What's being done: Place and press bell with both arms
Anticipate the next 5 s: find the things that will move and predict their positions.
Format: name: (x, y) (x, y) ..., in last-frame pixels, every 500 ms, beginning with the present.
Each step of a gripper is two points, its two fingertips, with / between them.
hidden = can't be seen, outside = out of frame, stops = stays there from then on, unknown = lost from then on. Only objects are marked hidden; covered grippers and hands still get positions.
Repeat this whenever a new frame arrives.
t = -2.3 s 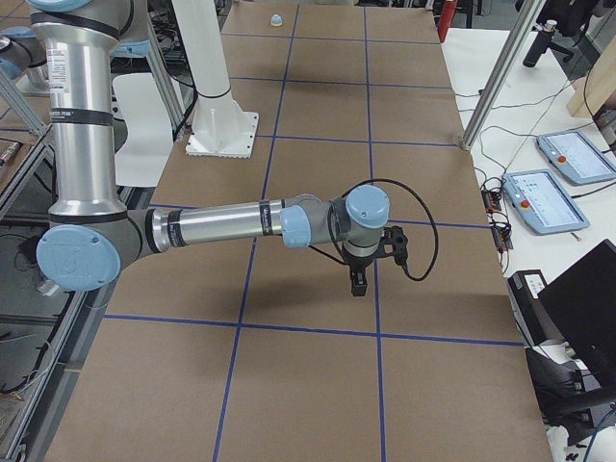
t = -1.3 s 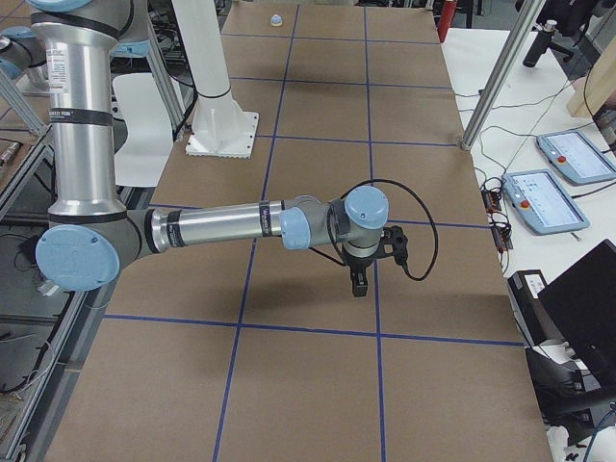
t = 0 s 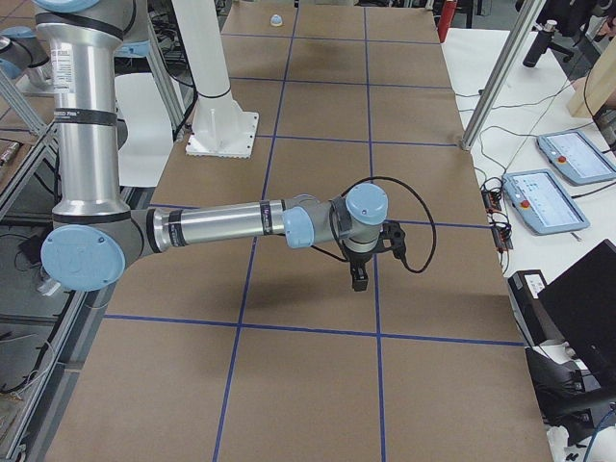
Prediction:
robot's left gripper: outside/(294, 4) outside/(287, 8) (280, 2)/(280, 10) (275, 5)/(277, 12) (276, 7)/(278, 15) (276, 8)/(277, 16) (276, 10)/(276, 18) stops

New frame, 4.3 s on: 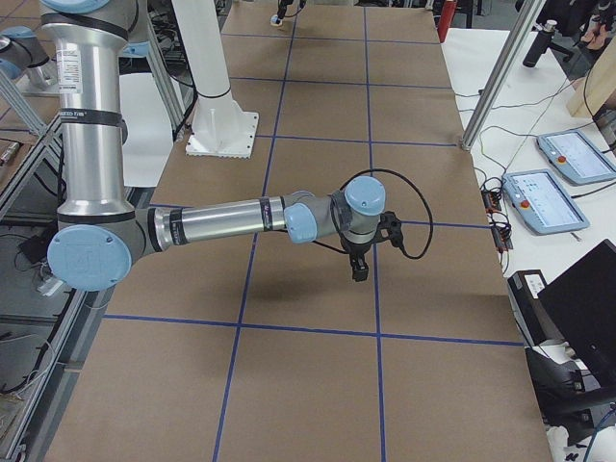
small blue and white bell: (276, 20) (276, 20) (276, 20) (278, 21) (284, 23) (294, 25) (324, 34) (335, 60) (346, 87) (351, 107) (348, 120)
robot's left gripper: (275, 14)/(274, 21) (274, 14)/(273, 21) (274, 14)/(273, 21) (273, 16)/(273, 22) (275, 19)/(275, 23) (290, 22)/(290, 27) (323, 30)/(323, 35) (339, 48)/(339, 54) (345, 77)/(345, 85) (349, 108)/(349, 117) (345, 119)/(345, 129)

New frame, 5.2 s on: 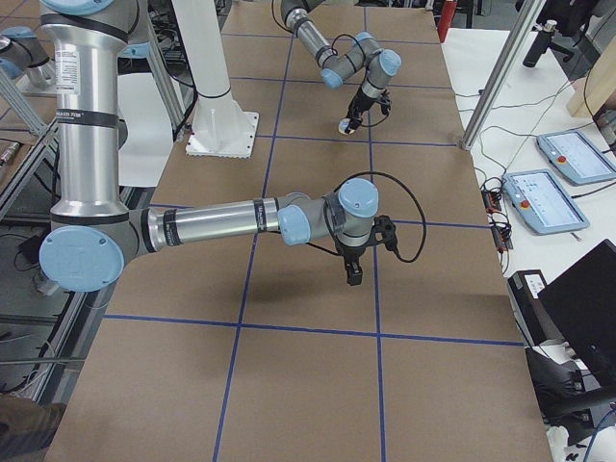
small blue and white bell: (346, 126) (345, 131) (343, 135) stops
robot's left gripper: (343, 122)/(344, 133) (340, 129)/(340, 139) (339, 131)/(339, 142) (342, 128)/(342, 142) (353, 112)/(354, 125) (354, 81)/(354, 91) (355, 57)/(354, 66) (352, 51)/(351, 58) stops
robot's right gripper: (343, 252)/(351, 281) (343, 252)/(350, 280) (343, 251)/(350, 279) (346, 246)/(354, 273) (364, 210)/(369, 236) (363, 152)/(362, 170) (342, 135)/(342, 137) (341, 125)/(341, 125) (347, 127)/(347, 127) (348, 131)/(348, 131) (345, 133)/(345, 133)

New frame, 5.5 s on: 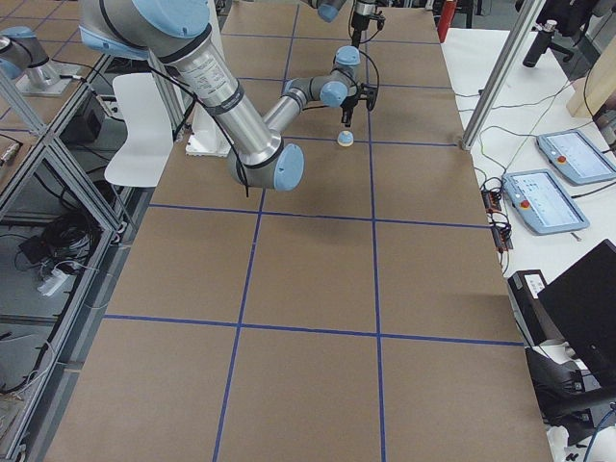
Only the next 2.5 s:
robot's left gripper: (350, 50)/(349, 58) (352, 45)/(351, 52) (356, 20)/(353, 28) outside/(346, 3) outside outside
robot's right gripper: (347, 127)/(347, 127) (359, 137)/(359, 137) (373, 185)/(373, 189) (365, 231)/(370, 257) (356, 261)/(363, 292) (349, 269)/(355, 302)

